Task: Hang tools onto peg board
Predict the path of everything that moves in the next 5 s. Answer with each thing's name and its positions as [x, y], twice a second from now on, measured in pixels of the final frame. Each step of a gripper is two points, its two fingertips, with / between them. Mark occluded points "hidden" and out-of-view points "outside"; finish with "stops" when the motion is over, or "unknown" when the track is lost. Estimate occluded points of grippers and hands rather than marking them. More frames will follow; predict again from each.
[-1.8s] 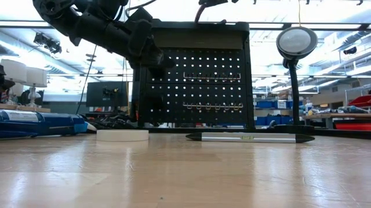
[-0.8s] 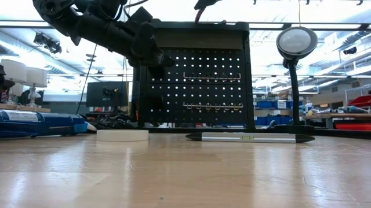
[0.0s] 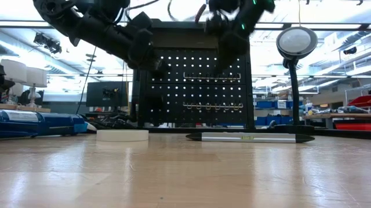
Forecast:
silver torpedo level with black ends: [250, 138] [250, 138] [250, 138] [250, 138] [251, 137] [246, 129] [225, 92] [213, 65] [212, 56] [213, 58] [215, 60]
robot's left gripper: [170, 69]/[171, 69] [164, 84]/[164, 83] [164, 83]/[165, 83] [165, 82]/[165, 82] [164, 83]/[164, 83] [164, 83]/[164, 83] [169, 72]/[169, 72] [165, 50]/[166, 50] [159, 54]/[160, 54] stops
robot's right gripper: [214, 78]/[213, 78] [232, 107]/[231, 109] [235, 120]/[232, 122] [243, 133]/[239, 133] [258, 141]/[252, 139] [257, 140]/[251, 138] [223, 86]/[221, 80] [216, 66]/[217, 58] [217, 61]/[216, 52] [217, 64]/[216, 55] [219, 65]/[218, 56]

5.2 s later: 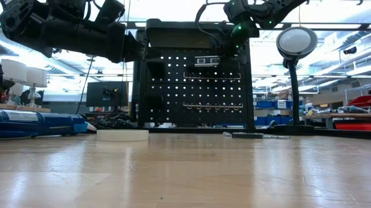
silver torpedo level with black ends: [216, 61] [214, 74] [214, 74] [214, 74] [214, 74] [214, 74] [214, 74] [214, 74] [215, 74] [217, 74] [218, 74]
robot's right gripper: [218, 66]/[217, 57] [218, 69]/[218, 59] [218, 66]/[218, 56] [212, 68]/[214, 60] [206, 66]/[207, 60] [191, 48]/[193, 42] [184, 60]/[185, 54] [196, 72]/[197, 67] [202, 77]/[203, 72] [205, 77]/[206, 72] [203, 75]/[203, 70]

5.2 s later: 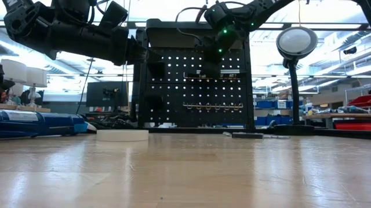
small dark rectangular tool: [248, 136] [248, 136] [248, 136] [248, 136] [248, 136] [233, 113] [224, 91] [225, 78] [224, 75] [222, 74] [220, 72]
robot's left gripper: [160, 58]/[161, 57] [160, 60]/[161, 60] [159, 62]/[160, 62] [159, 63]/[160, 63] stops
robot's right gripper: [200, 73]/[201, 68] [195, 79]/[195, 76] [244, 120]/[242, 122] [246, 137]/[245, 135] [246, 138]/[245, 136] [237, 125]/[236, 124] [205, 67]/[205, 62] [214, 62]/[215, 56] [214, 66]/[217, 58] [215, 68]/[218, 59] [210, 62]/[214, 54]

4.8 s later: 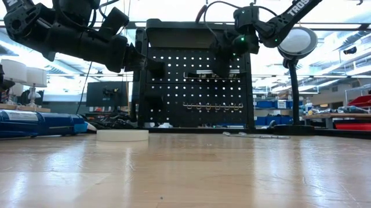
long silver wrench: [254, 136] [254, 136] [254, 136] [254, 136] [254, 136] [254, 136] [253, 136] [250, 136] [248, 135] [245, 135] [243, 135]
short silver wrench: [264, 136] [264, 136] [264, 136] [264, 136] [264, 136] [264, 136] [264, 136] [263, 136] [263, 136] [258, 136] [249, 136]
robot's right gripper: [212, 64]/[215, 56] [210, 60]/[214, 52] [209, 58]/[214, 51] [202, 51]/[207, 42] [213, 86]/[215, 78] [233, 118]/[236, 113] [243, 134]/[248, 131] [243, 136]/[248, 134] [245, 136]/[247, 136] [244, 136]/[244, 136] [246, 128]/[247, 128]

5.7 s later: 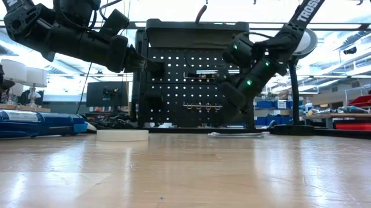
long silver wrench: [239, 135] [237, 135] [237, 135] [237, 135] [239, 134] [244, 132] [245, 132] [244, 132] [237, 114] [229, 92] [227, 76]
robot's left gripper: [158, 68]/[159, 68] [159, 76]/[160, 75] [182, 94]/[182, 94] [211, 114]/[211, 114] [213, 125]/[213, 125] [212, 137]/[212, 137] [213, 137]/[213, 137] [213, 137]/[213, 137] [213, 119]/[213, 119] [190, 83]/[190, 83] [183, 85]/[183, 85]
robot's right gripper: [214, 126]/[215, 126] [212, 108]/[213, 108] [242, 123]/[243, 122] [256, 119]/[256, 118] [256, 120]/[256, 120] [250, 114]/[250, 113] [256, 132]/[255, 129] [256, 139]/[255, 136] [252, 132]/[252, 130] [234, 96]/[238, 94] [232, 84]/[238, 83]

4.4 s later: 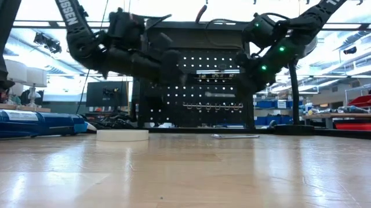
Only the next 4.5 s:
long silver wrench: [230, 95] [227, 79] [227, 76] [227, 76] [227, 77] [228, 79] [229, 80] [230, 81] [229, 80] [229, 78]
robot's left gripper: [195, 81]/[195, 81] [183, 86]/[183, 86] stops
robot's right gripper: [235, 101]/[239, 99] [234, 87]/[239, 86] [232, 84]/[237, 83] [232, 82]/[237, 81] [229, 83]/[234, 81] [231, 85]/[235, 83] [232, 88]/[237, 86] [233, 87]/[238, 86] [232, 86]/[236, 84] [236, 82]/[241, 80]

